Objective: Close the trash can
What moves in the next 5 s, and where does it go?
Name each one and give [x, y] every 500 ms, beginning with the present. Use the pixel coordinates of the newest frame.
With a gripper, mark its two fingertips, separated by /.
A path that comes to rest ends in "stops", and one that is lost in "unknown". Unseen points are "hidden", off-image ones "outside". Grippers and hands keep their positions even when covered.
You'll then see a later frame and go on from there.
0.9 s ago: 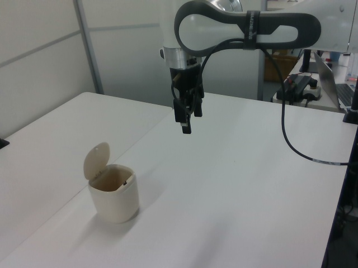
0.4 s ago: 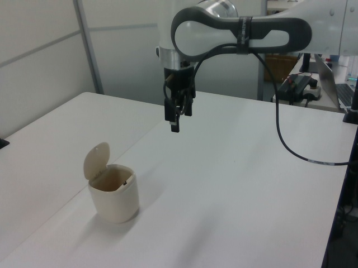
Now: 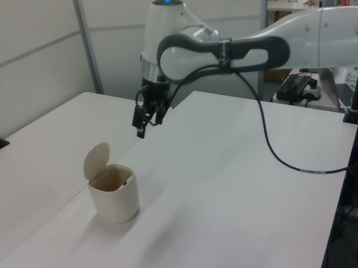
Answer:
cream trash can lid: [97, 161] [97, 161] [97, 161] [97, 161] [97, 161] [102, 164] [108, 171] [111, 176] stops
gripper: [158, 124]/[141, 137] [128, 130]/[112, 140] [104, 136]/[100, 138] [92, 138]/[92, 138] [93, 146]/[93, 146] [99, 155]/[99, 155] [113, 165]/[112, 165] [125, 180]/[125, 180] [125, 180]/[125, 180] [114, 157]/[114, 157] [139, 139]/[138, 139]

